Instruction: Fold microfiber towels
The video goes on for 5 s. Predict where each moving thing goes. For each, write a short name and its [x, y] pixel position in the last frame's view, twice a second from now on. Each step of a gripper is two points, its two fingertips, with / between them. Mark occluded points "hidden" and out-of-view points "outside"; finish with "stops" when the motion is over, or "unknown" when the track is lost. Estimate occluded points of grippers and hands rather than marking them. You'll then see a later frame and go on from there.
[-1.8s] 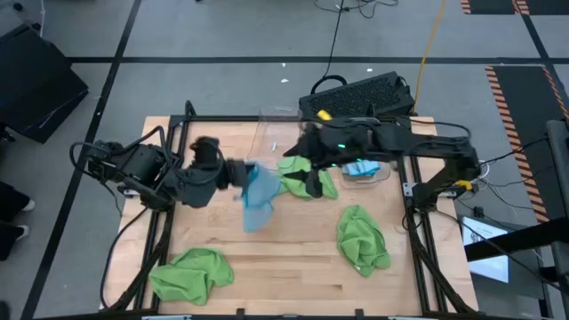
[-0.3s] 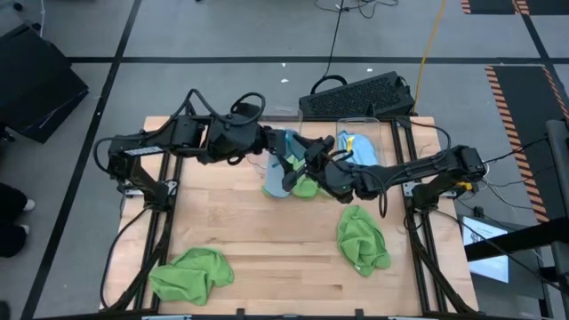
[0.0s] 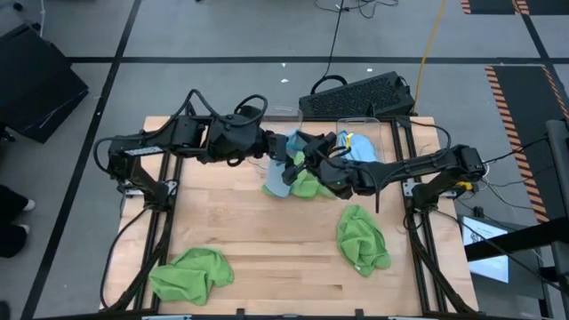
blue microfiber towel: [282, 162] [282, 160] [278, 156] [276, 155] [275, 154] [280, 151] [282, 171] [287, 200] [289, 213] [291, 221] [292, 232]
robot's left gripper: [287, 138]/[287, 138] [281, 127]/[281, 127] [275, 123]/[276, 123] [272, 121]/[272, 121] [271, 120]/[271, 120] [277, 121]/[277, 121] [279, 144]/[279, 145] [280, 186]/[280, 187] [289, 148]/[289, 149] [280, 184]/[281, 184] [269, 253]/[269, 254]
robot's right gripper: [281, 147]/[299, 133] [286, 150]/[304, 136] [290, 148]/[301, 140] [292, 150]/[297, 145] [297, 147]/[297, 147] [307, 141]/[307, 141] [317, 152]/[317, 152] [327, 200]/[327, 200] [319, 161]/[319, 161] [319, 192]/[319, 192] [318, 253]/[318, 253]

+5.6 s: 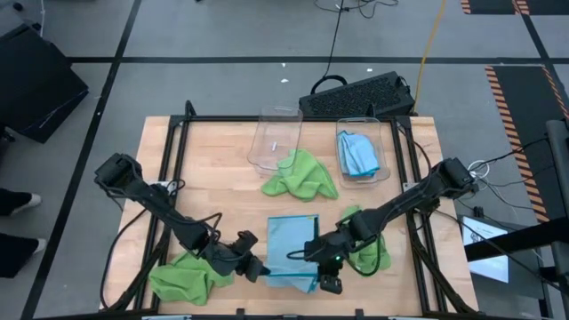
robot's left gripper: [269, 274]/[269, 274] [276, 259]/[277, 259] [278, 285]/[278, 285] [275, 285]/[275, 285] [273, 263]/[273, 264] [272, 237]/[273, 237] [273, 229]/[275, 230] [265, 220]/[274, 229] [256, 236]/[264, 243] [258, 268]/[258, 285] [265, 272]/[259, 287]
robot's right gripper: [319, 282]/[319, 282] [319, 257]/[319, 257] [330, 257]/[330, 257] [328, 268]/[328, 268] [320, 260]/[320, 260] [319, 246]/[319, 246] [316, 242]/[317, 240] [325, 241]/[328, 233] [322, 240]/[326, 234] [315, 251]/[318, 242] [318, 252]/[321, 241]

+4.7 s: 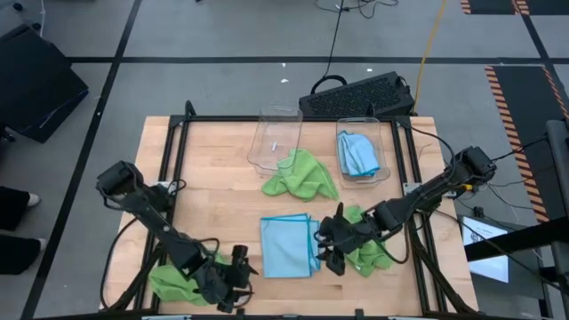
robot's left gripper: [258, 275]/[254, 294] [269, 270]/[263, 282] [273, 266]/[269, 276] [274, 265]/[274, 266] [284, 255]/[284, 256] [289, 242]/[289, 242] [288, 240]/[288, 241] [285, 248]/[285, 249] [276, 259]/[276, 261] [273, 245]/[274, 247] [271, 244]/[272, 247]
robot's right gripper: [317, 257]/[319, 247] [318, 252]/[321, 242] [316, 255]/[319, 247] [315, 256]/[317, 248] [315, 264]/[315, 247] [318, 274]/[314, 257] [314, 268]/[312, 256] [313, 267]/[313, 267] [314, 265]/[314, 265] [311, 244]/[311, 244] [310, 239]/[311, 235]

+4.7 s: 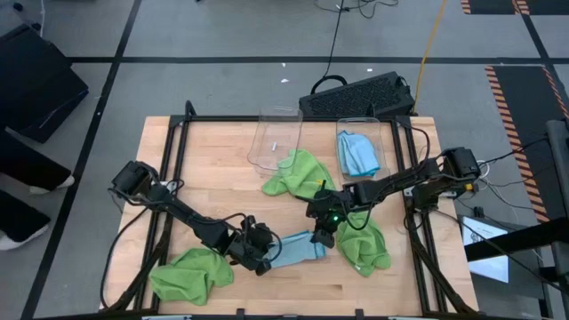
blue microfiber towel: [295, 250] [294, 249] [293, 249] [294, 249] [294, 250] [296, 249] [292, 249] [293, 249] [294, 248] [292, 241] [289, 232]
robot's left gripper: [272, 244]/[273, 246] [270, 241]/[272, 247] [276, 231]/[280, 239] [290, 256]/[291, 257] [285, 263]/[285, 264] [287, 256]/[288, 264] [272, 259]/[270, 277] [274, 253]/[269, 269] [275, 257]/[272, 267] [277, 245]/[276, 247] [281, 218]/[281, 220]
robot's right gripper: [311, 243]/[311, 242] [310, 237]/[312, 231] [301, 236]/[301, 231] [297, 243]/[297, 243] [300, 248]/[300, 248] [309, 239]/[309, 239] [322, 248]/[322, 248] [327, 251]/[327, 251] [325, 250]/[325, 250] [315, 250]/[315, 250] [295, 226]/[297, 218]

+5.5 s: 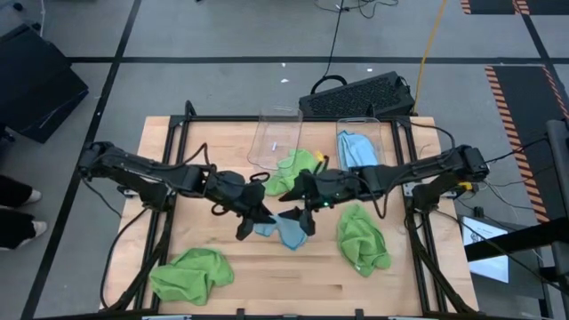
blue microfiber towel: [284, 230] [286, 219] [285, 211] [293, 188] [300, 166] [311, 147] [320, 138] [314, 143] [302, 163] [300, 168] [298, 172]
robot's left gripper: [275, 219]/[275, 221] [280, 209]/[280, 210] [281, 202]/[281, 203] [284, 189]/[284, 196] [275, 147]/[283, 165] [300, 131]/[309, 148] [312, 128]/[314, 131] [306, 134]/[306, 135] [299, 155]/[299, 157] [297, 165]/[298, 166] [299, 166]/[299, 167]
robot's right gripper: [279, 214]/[281, 200] [282, 207]/[282, 198] [282, 207]/[281, 201] [286, 196]/[286, 196] [299, 160]/[299, 160] [309, 137]/[309, 136] [319, 126]/[320, 125] [329, 136]/[331, 130] [310, 161]/[314, 145] [304, 165]/[306, 146] [300, 171]/[300, 161]

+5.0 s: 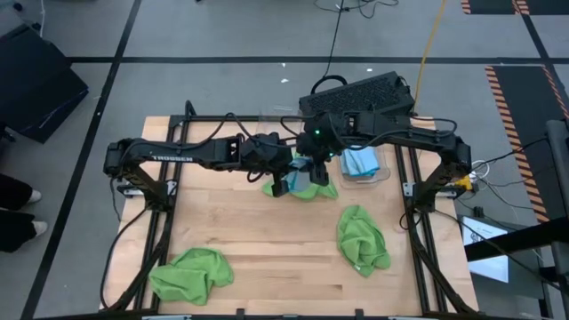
blue microfiber towel: [298, 172] [308, 171] [348, 140] [354, 135] [353, 123] [351, 132] [355, 146] [356, 152] [357, 156] stops
robot's left gripper: [299, 166]/[299, 167] [297, 161]/[299, 168] [285, 158]/[293, 171] [286, 165]/[292, 175] [287, 169]/[292, 178] [286, 165]/[292, 174] [286, 165]/[292, 174] [290, 163]/[296, 172] [291, 165]/[296, 173] [291, 170]/[297, 179] [291, 170]/[297, 179]
robot's right gripper: [300, 171]/[300, 161] [309, 161]/[309, 159] [347, 128]/[347, 127] [354, 116]/[355, 115] [356, 109]/[357, 108] [356, 118]/[357, 117] [353, 140]/[354, 139] [356, 153]/[357, 151] [354, 159]/[358, 150] [357, 152]/[364, 143] [353, 154]/[358, 150]

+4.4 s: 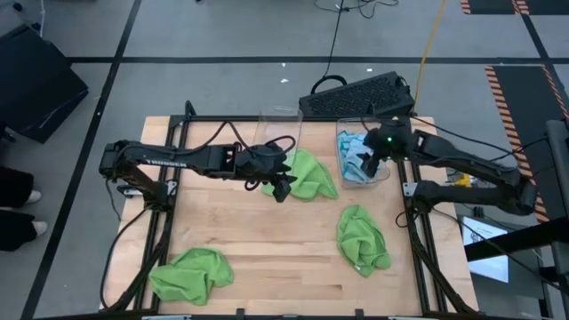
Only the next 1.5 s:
robot's left gripper: [291, 169]/[297, 178] [291, 170]/[297, 178] [292, 178]/[297, 186] [278, 206]/[284, 215]
robot's right gripper: [357, 155]/[363, 145] [354, 152]/[361, 146] [354, 159]/[355, 159] [356, 155]/[358, 154]

